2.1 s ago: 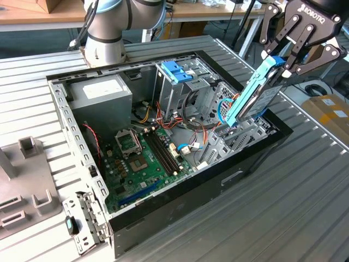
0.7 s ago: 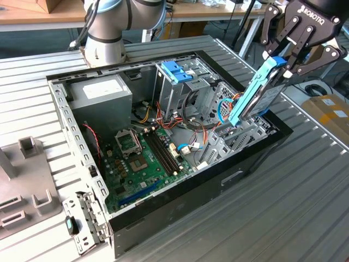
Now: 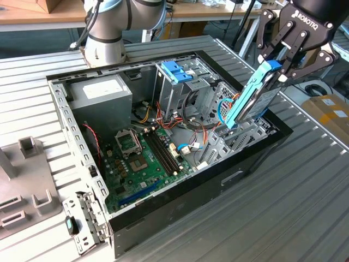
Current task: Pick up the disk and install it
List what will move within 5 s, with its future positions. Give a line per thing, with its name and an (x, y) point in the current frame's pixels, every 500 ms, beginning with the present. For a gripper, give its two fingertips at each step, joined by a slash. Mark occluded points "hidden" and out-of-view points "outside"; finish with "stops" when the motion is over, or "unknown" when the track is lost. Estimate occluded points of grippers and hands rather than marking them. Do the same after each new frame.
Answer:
hard disk in blue caddy: (255, 94) (252, 97) (249, 99) (248, 101) (247, 102) (246, 102) (245, 103) (244, 104) (244, 105) stops
gripper: (260, 77)/(271, 86) (256, 79)/(266, 89) (254, 82)/(264, 92) (252, 84)/(262, 94) (250, 84)/(260, 94) (248, 85)/(258, 94) (248, 86)/(257, 96) (248, 87)/(258, 97) (249, 88)/(258, 98) (248, 89)/(257, 99) (246, 91)/(256, 101)

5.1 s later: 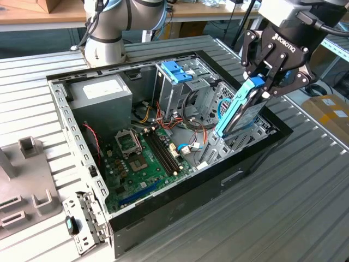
hard disk in blue caddy: (243, 108) (242, 109) (242, 109) (241, 110) (241, 111) (241, 112) (239, 115) (237, 119) (235, 123) (233, 127) (231, 131)
gripper: (246, 92)/(256, 101) (246, 92)/(256, 102) (245, 93)/(255, 103) (245, 94)/(254, 104) (244, 95)/(254, 105) (244, 96)/(253, 105) (243, 97)/(253, 107) (238, 106)/(247, 116) (238, 106)/(247, 116) (236, 104)/(249, 118) (234, 102)/(251, 120)

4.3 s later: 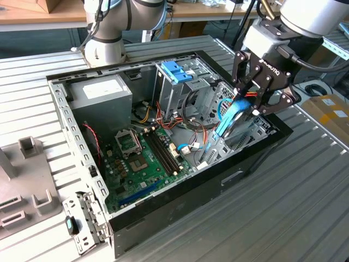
hard disk in blue caddy: (234, 125) (232, 130) (229, 134) (227, 139) (225, 141) stops
gripper: (238, 106)/(247, 116) (235, 103)/(250, 119) (235, 101)/(251, 120) (238, 96)/(255, 114) (237, 94)/(254, 112) (242, 101)/(247, 106) (248, 103)/(248, 103) (252, 102)/(252, 102) (255, 101)/(255, 101) stops

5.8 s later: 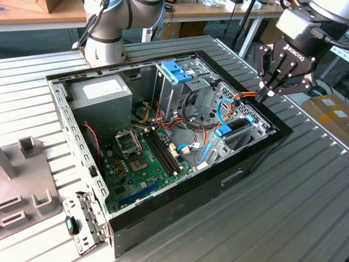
gripper: (261, 99)/(261, 99) (261, 99)/(261, 99) (261, 99)/(262, 99) (261, 98)/(262, 99) (257, 93)/(267, 104) (257, 93)/(267, 104) (256, 93)/(267, 104) stops

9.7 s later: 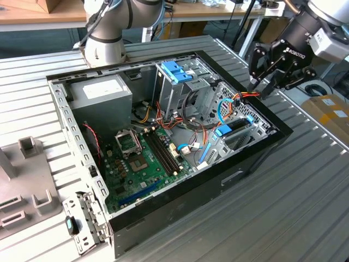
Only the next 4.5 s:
gripper: (249, 88)/(261, 93) (247, 84)/(259, 89) (250, 83)/(262, 89) (254, 83)/(266, 88) (259, 82)/(270, 87) (260, 83)/(271, 88) (260, 85)/(271, 89) (260, 86)/(271, 91) (260, 88)/(271, 92) (260, 90)/(271, 94)

